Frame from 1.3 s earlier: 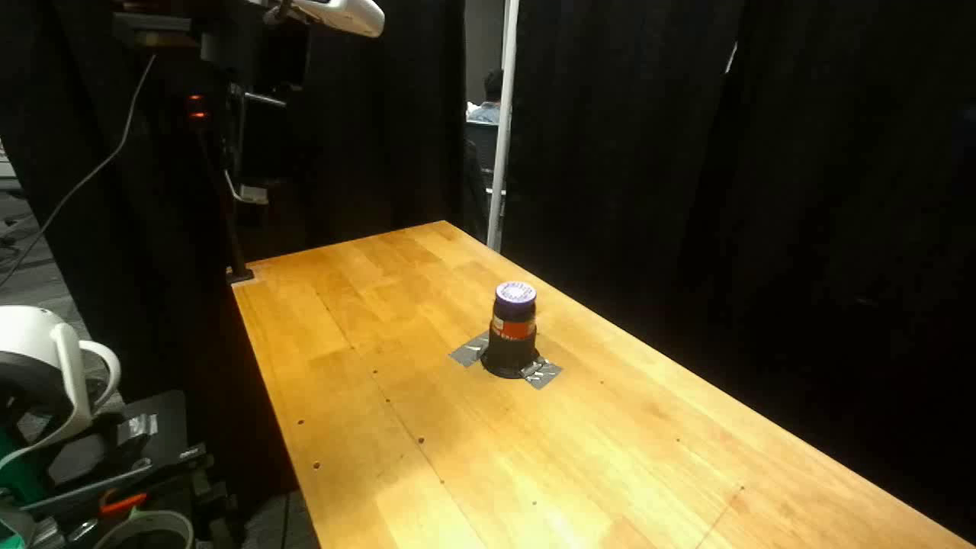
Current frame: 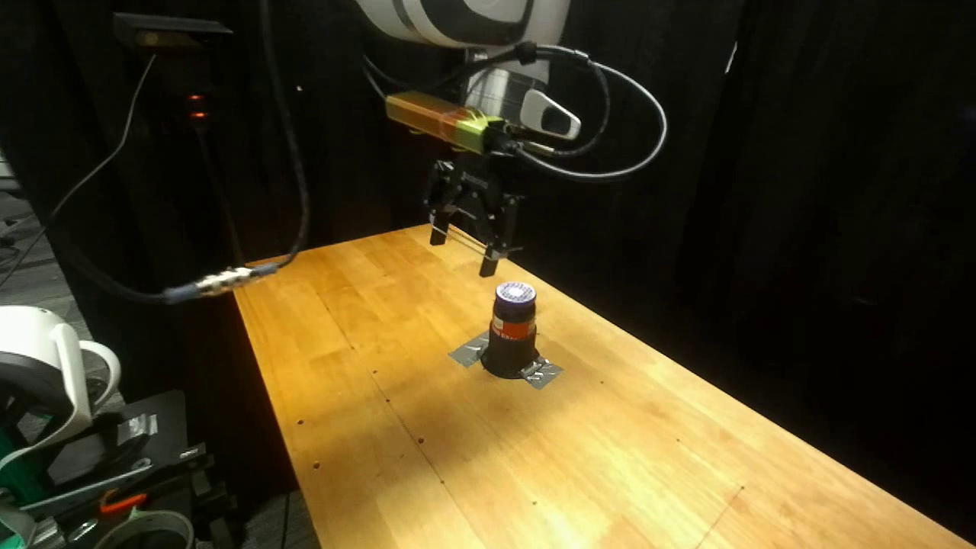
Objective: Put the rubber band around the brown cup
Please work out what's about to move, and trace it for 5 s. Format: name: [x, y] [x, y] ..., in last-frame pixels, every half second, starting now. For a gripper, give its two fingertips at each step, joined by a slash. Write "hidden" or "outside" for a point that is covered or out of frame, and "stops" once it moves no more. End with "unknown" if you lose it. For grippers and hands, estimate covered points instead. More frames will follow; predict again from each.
rubber band: [467, 244] [495, 255] [522, 267] [534, 286] [521, 296] [516, 300] [511, 306] [510, 313] [508, 316] [506, 317] [498, 315]
gripper: [486, 275]/[440, 246] [525, 286]/[480, 258] [543, 292]/[500, 267] [554, 313]/[513, 290] [538, 323]/[496, 299] [530, 328]/[486, 304] [529, 330]/[483, 306] [528, 338]/[480, 318] [521, 329]/[488, 321] [485, 339]/[477, 337] [462, 335]/[453, 334]

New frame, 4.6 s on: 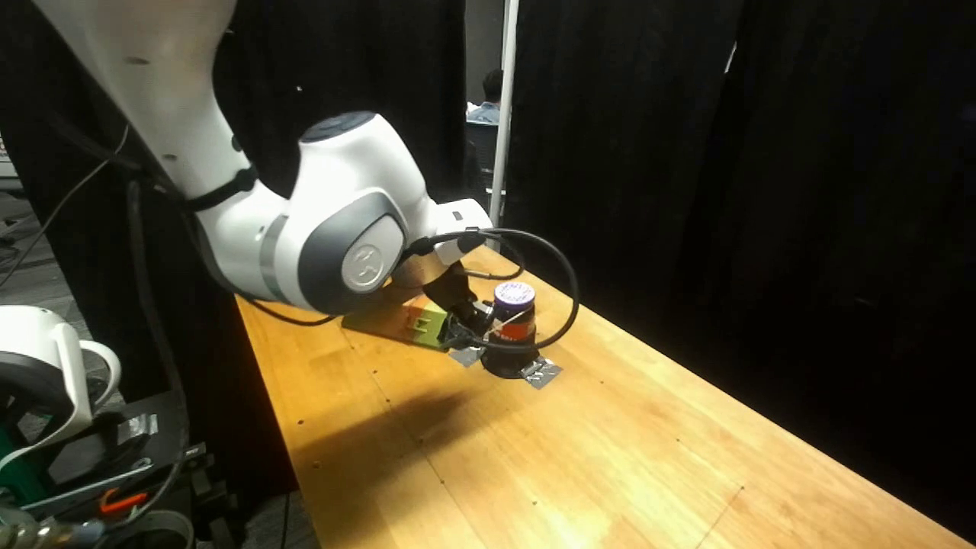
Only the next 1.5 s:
gripper: [477, 340]/[472, 339] [456, 330]/[449, 329] [449, 316]/[442, 315] [483, 268]/[476, 268]

